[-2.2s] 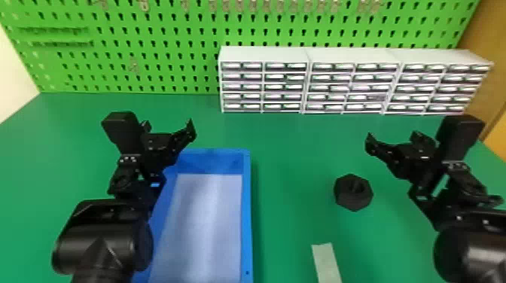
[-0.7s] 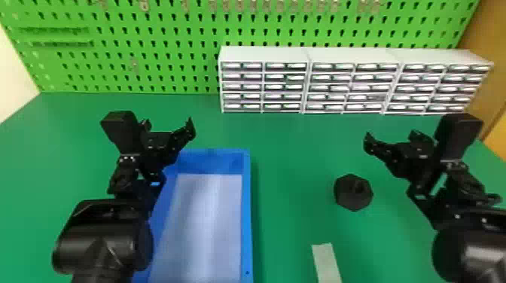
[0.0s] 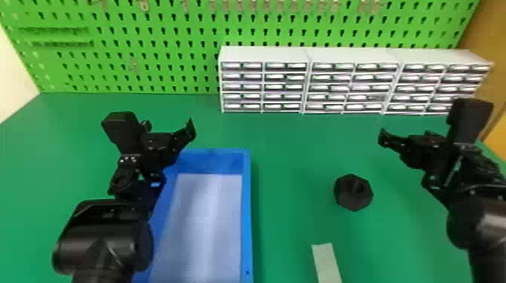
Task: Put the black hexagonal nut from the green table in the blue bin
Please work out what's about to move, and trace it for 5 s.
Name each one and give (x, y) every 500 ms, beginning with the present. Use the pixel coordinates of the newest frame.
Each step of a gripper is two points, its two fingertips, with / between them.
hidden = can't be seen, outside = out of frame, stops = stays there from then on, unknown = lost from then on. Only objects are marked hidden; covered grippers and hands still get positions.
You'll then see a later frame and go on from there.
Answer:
black hexagonal nut: (353, 192) (353, 192) (353, 192) (353, 192) (353, 192) (353, 193) (355, 193) (359, 193) (357, 190) (354, 180) (355, 162)
robot's right gripper: (382, 130)/(423, 132) (373, 151)/(408, 157) (363, 163)/(395, 171) (356, 173)/(387, 182) (359, 176)/(391, 186) (357, 187)/(388, 198) (357, 189)/(382, 197) (363, 192)/(373, 196) (361, 193)/(371, 197) (357, 179)/(366, 181) (359, 161)/(368, 163)

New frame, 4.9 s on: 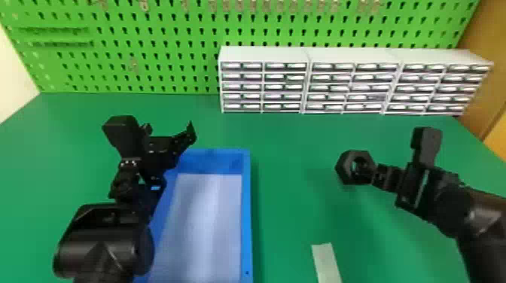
black hexagonal nut: (356, 168) (354, 140) (341, 129) (326, 119) (307, 115) (285, 117) (257, 127) (240, 142) (231, 158) (224, 170) (218, 175)
robot's right gripper: (359, 166)/(368, 168) (358, 137)/(368, 138) (346, 120)/(356, 121) (330, 114)/(340, 113) (310, 109)/(319, 108) (287, 110)/(296, 108) (259, 121)/(267, 119) (242, 136)/(250, 133) (231, 152)/(240, 148) (225, 168)/(232, 164) (217, 167)/(225, 163)

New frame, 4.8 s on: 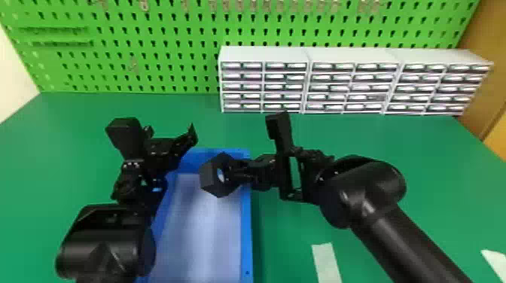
black hexagonal nut: (221, 175) (215, 176) (211, 179) (190, 189) (179, 193) stops
robot's right gripper: (221, 169)/(228, 165) (212, 168)/(220, 164) (212, 173)/(220, 168) (212, 174)/(226, 166) (215, 166)/(232, 157) (226, 148)/(244, 141) (246, 128)/(266, 121) (266, 114)/(287, 109) (299, 107)/(320, 102) (327, 104)/(349, 101) (364, 108)/(389, 107)

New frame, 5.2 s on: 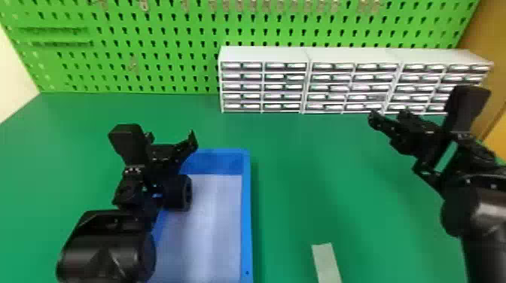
robot's right gripper: (371, 112)/(397, 112) (386, 120)/(413, 120) (389, 135)/(417, 134) (389, 139)/(417, 138) (401, 137)/(431, 134) stops

